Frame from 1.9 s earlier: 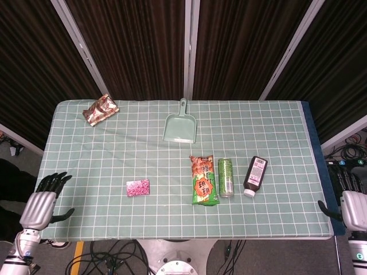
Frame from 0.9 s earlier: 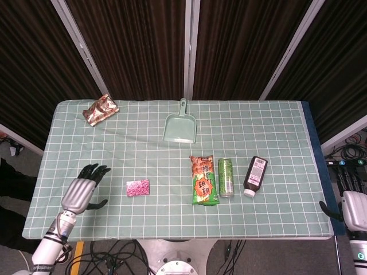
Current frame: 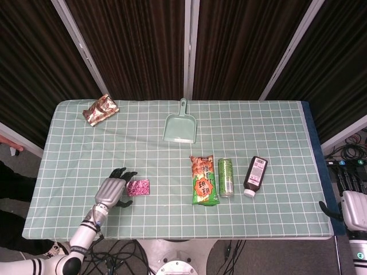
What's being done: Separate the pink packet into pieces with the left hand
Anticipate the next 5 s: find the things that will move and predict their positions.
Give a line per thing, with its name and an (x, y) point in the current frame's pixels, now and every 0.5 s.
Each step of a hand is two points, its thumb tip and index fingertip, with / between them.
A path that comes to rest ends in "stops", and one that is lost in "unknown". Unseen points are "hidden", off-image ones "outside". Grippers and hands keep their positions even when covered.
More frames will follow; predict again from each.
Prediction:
pink patterned packet: (138, 188) (138, 188) (138, 188) (138, 188) (138, 188) (138, 188) (138, 188) (138, 187) (136, 184) (130, 177) (116, 166)
left robot hand: (132, 201)/(137, 173) (136, 202)/(141, 175) (137, 200)/(142, 174) (138, 199)/(143, 173) (139, 197)/(144, 173) (139, 197)/(143, 172) (139, 196)/(143, 172) (138, 196)/(142, 172) (137, 193)/(140, 170) (131, 187)/(132, 163) (116, 175)/(115, 150)

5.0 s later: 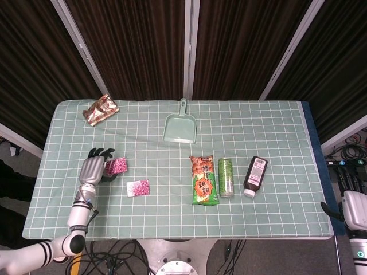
pink patterned packet: (138, 188) (138, 188) (138, 188) (138, 188) (138, 188) (138, 188) (138, 188) (138, 188) (138, 187) (123, 184) (104, 188)
left robot hand: (116, 175)/(115, 150) (126, 184)/(126, 158) (138, 198)/(141, 171) (140, 199)/(143, 172) (139, 198)/(142, 172) (139, 197)/(141, 171) (139, 196)/(142, 172) (139, 196)/(142, 173) (139, 195)/(140, 172) (124, 192)/(125, 169) (106, 197)/(105, 173)

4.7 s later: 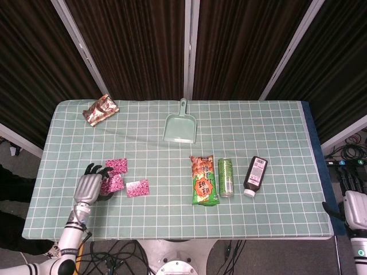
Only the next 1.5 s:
pink patterned packet: (112, 183) (99, 190) stops
left robot hand: (114, 192)/(113, 169) (100, 200)/(100, 176) (94, 198)/(91, 171) (83, 192)/(79, 159)

